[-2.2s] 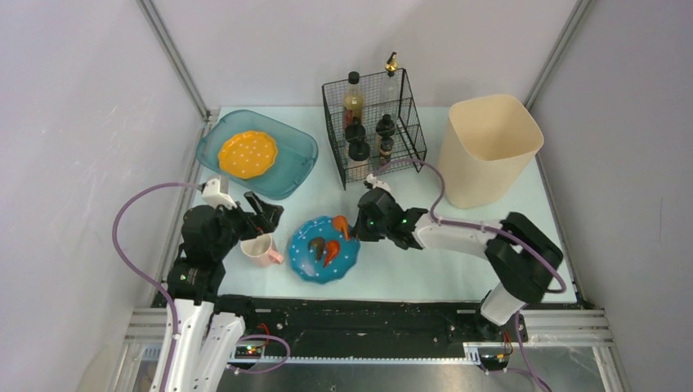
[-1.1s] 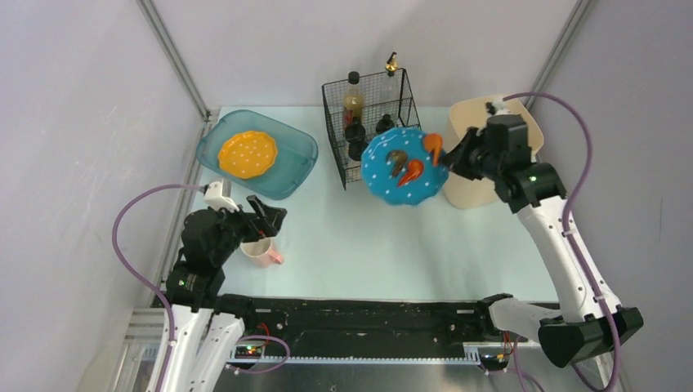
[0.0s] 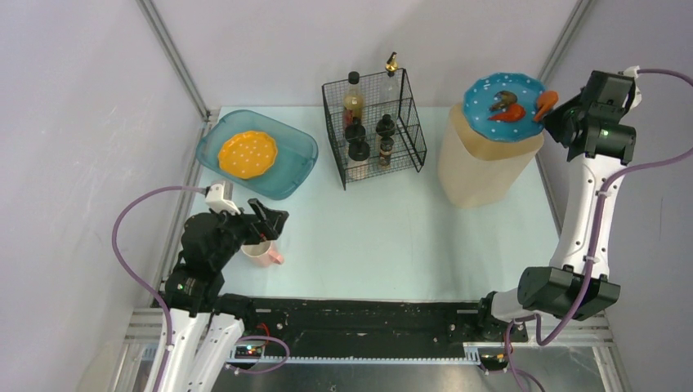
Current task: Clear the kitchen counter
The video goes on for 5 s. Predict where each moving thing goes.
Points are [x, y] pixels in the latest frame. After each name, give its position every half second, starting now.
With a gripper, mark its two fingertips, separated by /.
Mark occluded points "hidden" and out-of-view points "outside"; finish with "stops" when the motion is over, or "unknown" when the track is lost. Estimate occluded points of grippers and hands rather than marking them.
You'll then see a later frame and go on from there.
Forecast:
blue polka-dot plate: [506, 107] [525, 118] [523, 120] [515, 109] [492, 95] [450, 81] [379, 138] [339, 177] [316, 193] stops
orange toy drumstick: [546, 103] [565, 107] [496, 118] [488, 122] hidden hidden hidden hidden hidden hidden hidden
red toy food piece: [509, 114] [528, 125] [488, 136] [480, 141] hidden hidden hidden hidden hidden hidden hidden
dark brown toy shrimp: [504, 100] [524, 112] [486, 129] [475, 132] hidden hidden hidden hidden hidden hidden hidden
robot's left gripper: [259, 216]/[286, 213] [260, 216]/[287, 213] [261, 216]/[287, 213] [261, 216]/[288, 214] [261, 216]/[288, 214] [262, 216]/[288, 214] [263, 215]/[289, 216] [276, 218]/[298, 218] [281, 216]/[299, 213] [288, 214]/[292, 213] [285, 212]/[289, 210]
robot's right gripper: [547, 122]/[547, 122] [568, 128]/[568, 128] [566, 120]/[566, 120] [558, 99]/[558, 99] [547, 75]/[547, 75] [499, 68]/[499, 68] [415, 115]/[415, 115] [369, 160]/[369, 160] [348, 166]/[348, 166] [347, 170]/[347, 170] [347, 173]/[347, 173]

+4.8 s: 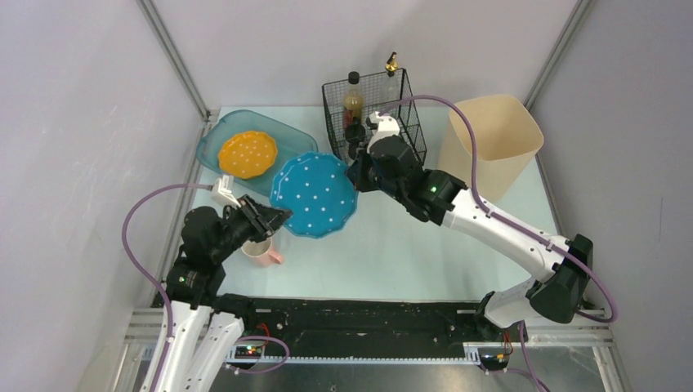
blue polka-dot plate: [314, 195] [311, 194] [310, 197] [310, 201] [310, 203] [310, 203] [310, 203] [301, 192] [275, 164] [246, 142] [241, 139]
robot's left gripper: [287, 213]/[291, 211] [282, 210]/[286, 207] [278, 209]/[282, 207] [279, 210]/[282, 208] [278, 210]/[282, 207] [278, 209]/[282, 207] [278, 207]/[281, 204] [272, 198]/[275, 195] [247, 172]/[250, 168] [224, 154]/[226, 148] [220, 142]/[222, 137]
robot's right gripper: [348, 172]/[348, 172] [345, 174]/[345, 174] [333, 184]/[341, 184] [334, 184]/[344, 185] [335, 188]/[347, 189] [337, 190]/[350, 191] [345, 182]/[359, 184] [368, 186]/[384, 185] [397, 207]/[414, 205] [404, 222]/[420, 218] [401, 225]/[418, 221]

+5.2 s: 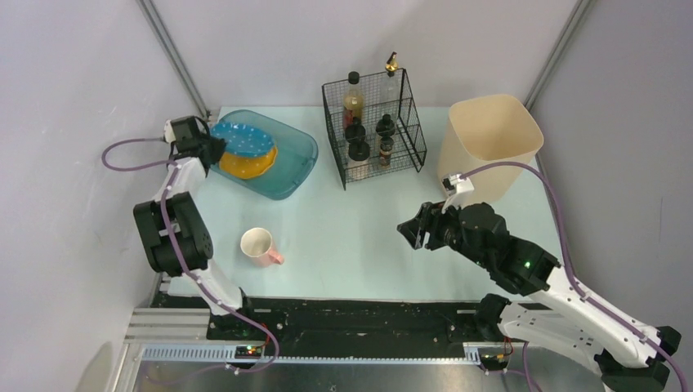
pink mug: [260, 247] [260, 247] [260, 247] [260, 247] [260, 247] [260, 247] [260, 247] [260, 247] [261, 245] [264, 236] [268, 226]
robot's left gripper: [223, 147]/[225, 141] [223, 151]/[225, 146] [226, 160]/[231, 146] [224, 163]/[234, 138] [222, 167]/[234, 142] [219, 178]/[235, 152] [230, 199]/[255, 181] [256, 225]/[286, 216] [258, 239]/[288, 230] [266, 238]/[281, 234] [277, 232]/[277, 232]
robot's right gripper: [399, 226]/[416, 221] [396, 229]/[412, 224] [399, 231]/[415, 226] [403, 235]/[419, 231] [404, 240]/[420, 237] [382, 247]/[398, 243] [356, 263]/[371, 255] [352, 273]/[368, 264] [351, 279]/[368, 269] [354, 285]/[371, 274] [360, 285]/[377, 275]

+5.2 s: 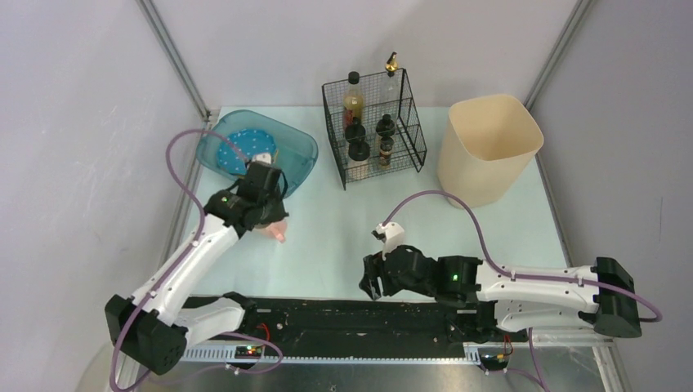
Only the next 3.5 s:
pink mug: [270, 222] [268, 165] [271, 149] [277, 158] stops
robot's left gripper: [279, 213]/[279, 213] [279, 147]/[279, 147] [277, 132]/[278, 132] [285, 145]/[286, 145] [286, 151]/[288, 150] [275, 157]/[296, 150] [260, 141]/[291, 130] [261, 179]/[295, 177]
robot's right gripper: [361, 284]/[379, 275] [364, 284]/[382, 274] [370, 284]/[388, 274] [371, 286]/[389, 276] [369, 287]/[387, 277] [369, 287]/[387, 276] [370, 283]/[391, 271] [381, 262]/[409, 249]

